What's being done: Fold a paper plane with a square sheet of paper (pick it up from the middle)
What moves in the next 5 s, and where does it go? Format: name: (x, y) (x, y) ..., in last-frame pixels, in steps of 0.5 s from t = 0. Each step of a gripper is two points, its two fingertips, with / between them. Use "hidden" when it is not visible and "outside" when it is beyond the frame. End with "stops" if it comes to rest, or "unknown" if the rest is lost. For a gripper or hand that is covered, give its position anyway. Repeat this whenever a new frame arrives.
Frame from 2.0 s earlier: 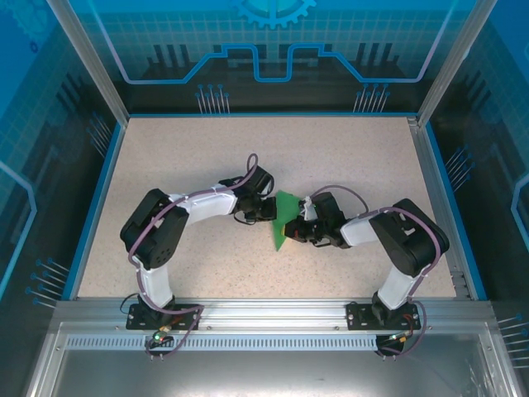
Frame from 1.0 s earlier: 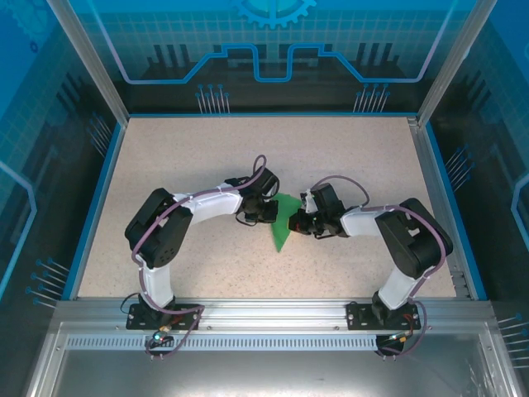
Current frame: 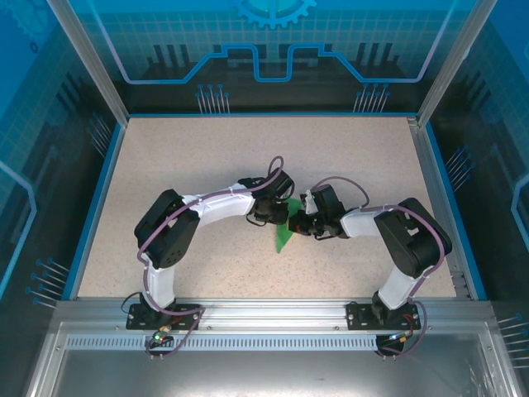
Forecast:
robot's left gripper: (277, 219)/(281, 219) (270, 223)/(280, 224) (271, 228)/(279, 227) (271, 228)/(271, 228) (267, 228)/(267, 228) (269, 225)/(269, 225) (275, 225)/(275, 225) (278, 227)/(278, 227) (282, 226)/(282, 226) stops

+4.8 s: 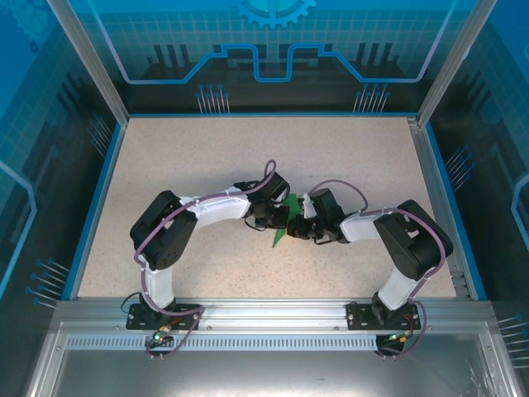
robot's right gripper: (286, 230)/(286, 230) (288, 230)/(288, 230) (289, 228)/(289, 228) (289, 227)/(289, 227) (290, 226)/(290, 226) (299, 218)/(299, 218) (299, 210)/(300, 211) (294, 212)/(294, 213) stops

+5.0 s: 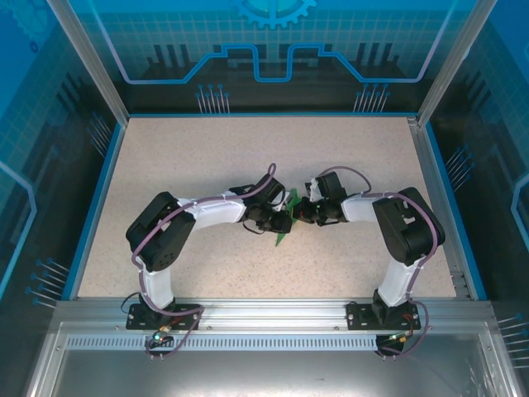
robot's left gripper: (286, 230)/(289, 230) (283, 236)/(286, 237) (282, 239)/(285, 240) (281, 244)/(284, 245) (273, 261)/(276, 262) (278, 231)/(281, 232) stops
robot's right gripper: (293, 216)/(293, 216) (293, 216)/(293, 216) (293, 216)/(293, 216) (293, 216)/(293, 216) (293, 216)/(293, 216) (293, 215)/(293, 215) (293, 215)/(293, 215) (298, 217)/(299, 217) (284, 218)/(284, 218) stops

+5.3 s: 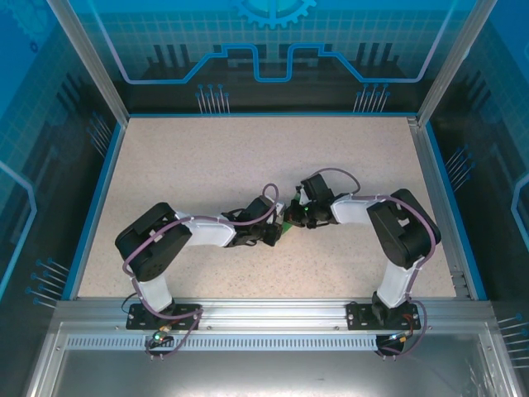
green folded paper: (293, 213) (298, 207) (301, 204) (298, 214) stops
robot's right gripper: (286, 219)/(286, 219) (296, 202)/(296, 202) (291, 212)/(291, 212) (288, 221)/(288, 221) (288, 221)/(288, 221) (292, 219)/(292, 219) (298, 205)/(298, 205) (302, 200)/(302, 200) (305, 190)/(305, 190) (288, 213)/(288, 213) (293, 206)/(293, 206)

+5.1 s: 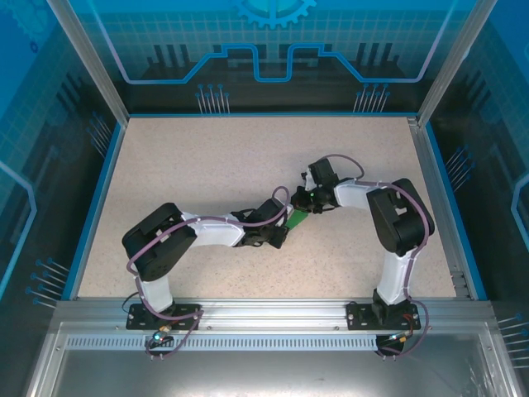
robot's left gripper: (280, 234)/(281, 234) (279, 234)/(280, 234) (279, 234)/(280, 234) (279, 234)/(283, 236) (272, 230)/(284, 236) (277, 226)/(288, 233) (276, 226)/(286, 232) (277, 225)/(282, 228) (278, 226)/(279, 227) stops
robot's right gripper: (292, 206)/(292, 206) (293, 204)/(293, 204) (308, 182)/(308, 182) (317, 178)/(317, 178) (319, 206)/(323, 208) (314, 213)/(320, 217) (313, 213)/(319, 216) (311, 216)/(316, 219) (304, 215)/(310, 219) (293, 213)/(300, 219) (285, 212)/(291, 218)

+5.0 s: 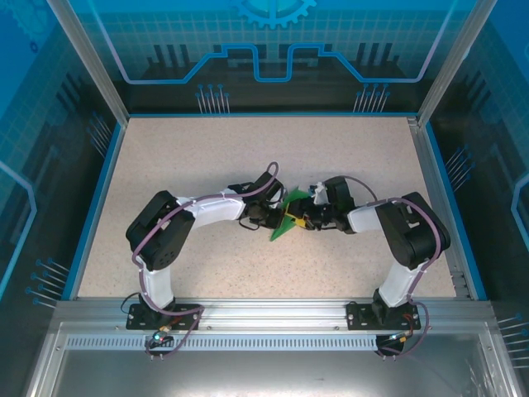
green folded paper: (292, 211) (291, 211) (290, 212) (290, 212) (290, 211) (291, 210) (292, 210) (292, 211) (291, 212) (285, 215) (278, 217)
robot's left gripper: (277, 223)/(278, 223) (276, 224)/(276, 224) (277, 224)/(277, 224) (277, 224)/(277, 224) (277, 224)/(277, 224) (277, 225)/(277, 225) (280, 222)/(280, 222) (273, 219)/(279, 219) (258, 221)/(266, 221) (255, 223)/(263, 223) (247, 227)/(256, 227)
robot's right gripper: (285, 212)/(291, 218) (283, 215)/(289, 222) (288, 215)/(296, 222) (286, 216)/(293, 224) (283, 215)/(290, 223) (283, 217)/(288, 222) (286, 222)/(287, 223) (295, 219)/(296, 219) (300, 228)/(300, 228) (294, 229)/(295, 229) (283, 231)/(286, 230)

